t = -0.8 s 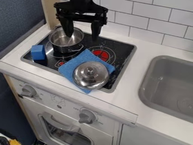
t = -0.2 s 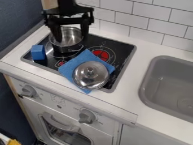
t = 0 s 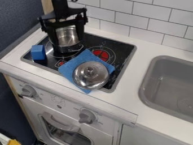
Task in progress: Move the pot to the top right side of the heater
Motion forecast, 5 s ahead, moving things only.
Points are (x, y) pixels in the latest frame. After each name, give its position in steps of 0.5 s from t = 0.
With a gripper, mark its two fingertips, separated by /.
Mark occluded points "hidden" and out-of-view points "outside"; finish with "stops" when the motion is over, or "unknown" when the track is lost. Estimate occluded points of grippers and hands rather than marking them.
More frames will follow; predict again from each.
silver metal pot: (66, 40) (66, 40) (66, 40) (66, 40) (70, 41) (78, 41) (104, 39) (129, 37) (136, 42) (138, 49) (141, 56)
black robot gripper: (56, 45)/(81, 40) (55, 47)/(75, 39) (55, 49)/(70, 39) (57, 55)/(68, 46) (59, 55)/(66, 50) (65, 53)/(68, 51) (87, 50)/(91, 48) (109, 46)/(114, 45) (116, 51)/(121, 50) (119, 57)/(123, 56) (123, 64)/(126, 63)

